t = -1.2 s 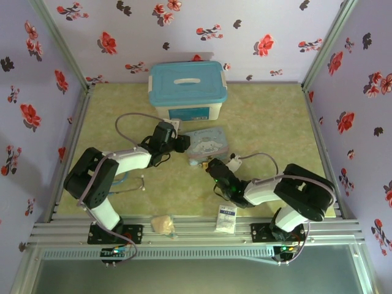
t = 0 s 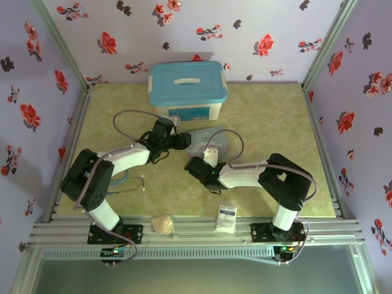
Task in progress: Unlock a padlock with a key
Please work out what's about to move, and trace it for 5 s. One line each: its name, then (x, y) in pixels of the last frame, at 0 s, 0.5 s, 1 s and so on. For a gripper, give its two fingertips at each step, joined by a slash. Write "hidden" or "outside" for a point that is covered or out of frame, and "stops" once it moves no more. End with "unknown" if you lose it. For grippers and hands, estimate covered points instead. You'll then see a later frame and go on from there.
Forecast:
robot's left gripper: (176, 136)/(188, 135) (180, 135)/(188, 135) (180, 134)/(188, 134) (179, 134)/(188, 133) (179, 133)/(187, 133) (176, 134)/(186, 133) (170, 128)/(181, 127) (164, 140)/(175, 139) (134, 138)/(155, 135) (98, 154)/(120, 148) (97, 144)/(118, 138)
robot's right gripper: (203, 166)/(213, 166) (207, 163)/(212, 164) (219, 166)/(224, 166) (223, 175)/(228, 173) (230, 184)/(236, 183) (228, 183)/(240, 183) (232, 179)/(244, 182) (236, 184)/(248, 186) (236, 168)/(254, 171) (278, 145)/(299, 153) (270, 139)/(291, 145)

